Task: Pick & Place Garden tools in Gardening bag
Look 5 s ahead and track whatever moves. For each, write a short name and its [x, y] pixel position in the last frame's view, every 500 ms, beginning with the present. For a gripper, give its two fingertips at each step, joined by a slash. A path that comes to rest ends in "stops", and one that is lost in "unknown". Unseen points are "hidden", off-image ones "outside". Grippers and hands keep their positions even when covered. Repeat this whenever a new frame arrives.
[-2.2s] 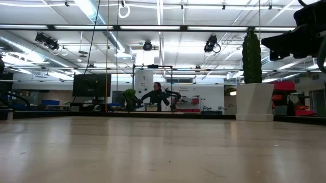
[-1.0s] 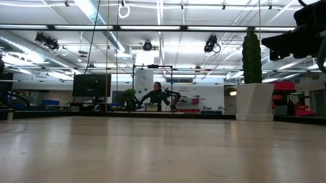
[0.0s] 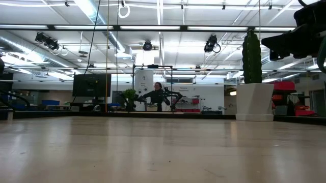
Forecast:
robot's left gripper: outside outside [83, 5]/[81, 3] [78, 9]/[76, 7] [78, 15]/[76, 13] [79, 18]/[78, 16] [80, 20]/[78, 18] [80, 28]/[79, 26] [79, 42]/[78, 41] [80, 41]/[78, 39] [80, 39]/[78, 38]

